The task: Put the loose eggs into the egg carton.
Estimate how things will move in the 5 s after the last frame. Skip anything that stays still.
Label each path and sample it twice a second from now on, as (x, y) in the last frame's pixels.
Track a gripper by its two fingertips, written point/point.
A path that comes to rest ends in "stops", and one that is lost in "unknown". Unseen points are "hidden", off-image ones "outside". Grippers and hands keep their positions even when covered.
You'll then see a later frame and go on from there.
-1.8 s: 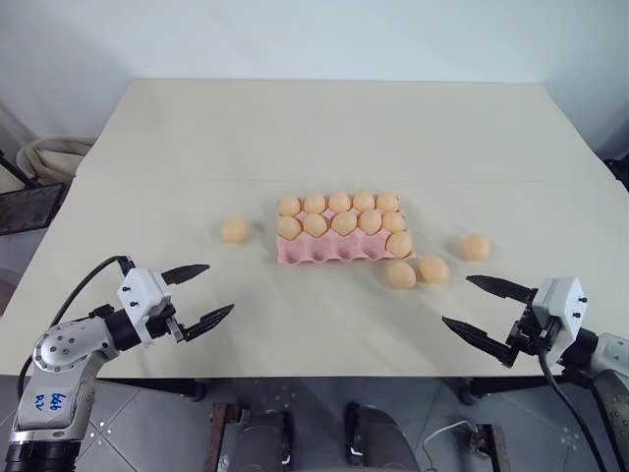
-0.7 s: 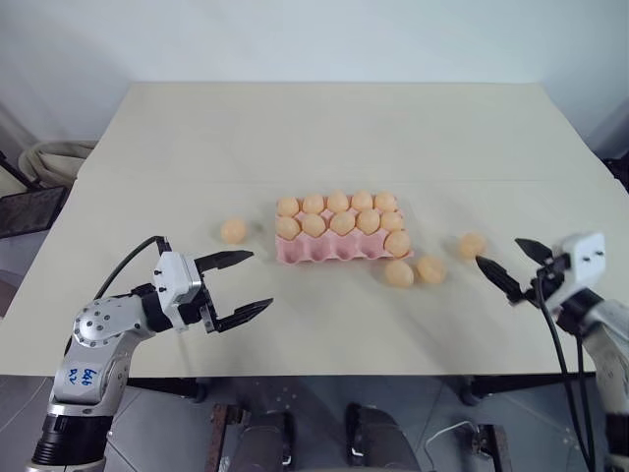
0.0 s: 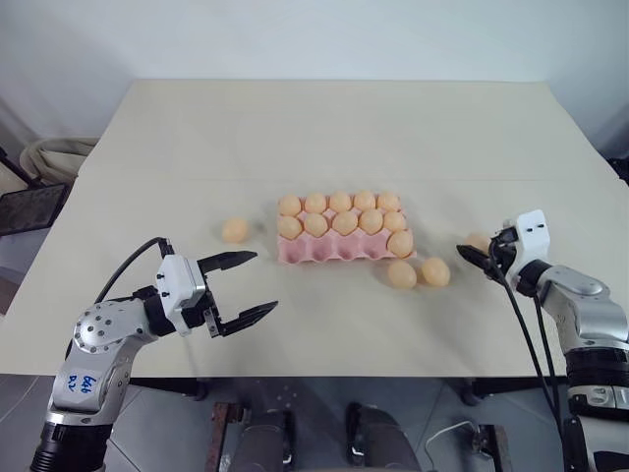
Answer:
light brown egg: (477, 246) (389, 227) (368, 243) stops
light brown egg: (435, 272) (429, 269) (427, 269) (435, 271) (435, 271) (434, 271) (411, 258) (374, 235) (341, 243) stops
left gripper: (258, 254)/(278, 302) (241, 259)/(264, 302) (241, 259)/(266, 301) (262, 257)/(281, 298) (258, 260)/(278, 301) (254, 263)/(275, 304) (249, 263)/(270, 305) (242, 262)/(265, 303) (235, 261)/(261, 301) (254, 254)/(275, 295) (269, 251)/(285, 294)
right gripper: (488, 236)/(456, 246) (395, 217)/(369, 237) (368, 222)/(344, 251) (487, 251)/(453, 280) (470, 252)/(439, 280) (452, 252)/(425, 279) (421, 242)/(397, 266) (381, 223)/(360, 244) (350, 219)/(329, 252) (474, 242)/(441, 273) (515, 278)/(480, 310)

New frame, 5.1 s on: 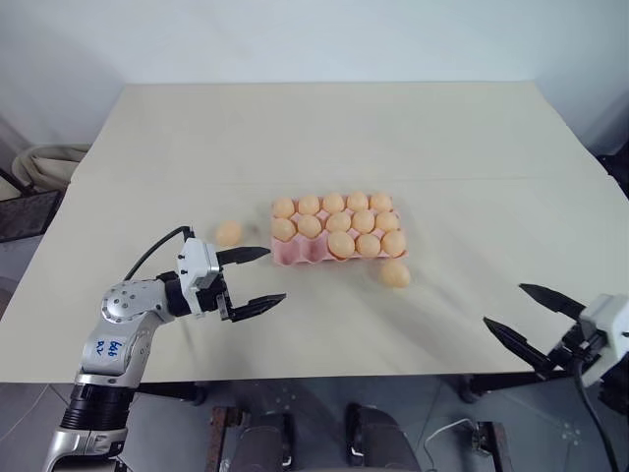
light brown egg: (369, 246) (371, 247) (370, 246) (367, 245) (371, 236) (372, 232) (377, 232) stops
light brown egg: (341, 245) (343, 245) (343, 245) (339, 244) (345, 236) (347, 232) (351, 232) stops
light brown egg: (395, 273) (398, 275) (397, 275) (358, 256) (320, 242) (318, 238) (324, 237) (330, 236) stops
light brown egg: (228, 233) (230, 232) (230, 232) (226, 234) (222, 234) (220, 234) (226, 232) (234, 229) (235, 229) (248, 224) (301, 232)
pink egg carton: (338, 230) (341, 231) (341, 230) (336, 230) (340, 223) (340, 220) (345, 219) stops
left gripper: (271, 251)/(287, 294) (257, 261)/(276, 304) (250, 264)/(272, 307) (235, 267)/(260, 307) (224, 267)/(252, 305) (220, 266)/(249, 303) (209, 245)/(243, 273) (197, 219)/(236, 236) (220, 218)/(254, 229) (244, 212)/(270, 226) (297, 216)/(317, 238)
right gripper: (518, 285)/(483, 318) (441, 274)/(414, 303) (407, 269)/(383, 289) (367, 249)/(344, 267) (325, 229)/(305, 253) (371, 229)/(350, 267) (406, 237)/(385, 278) (432, 246)/(411, 286) (438, 256)/(414, 295) (446, 260)/(420, 297) (453, 262)/(425, 298)

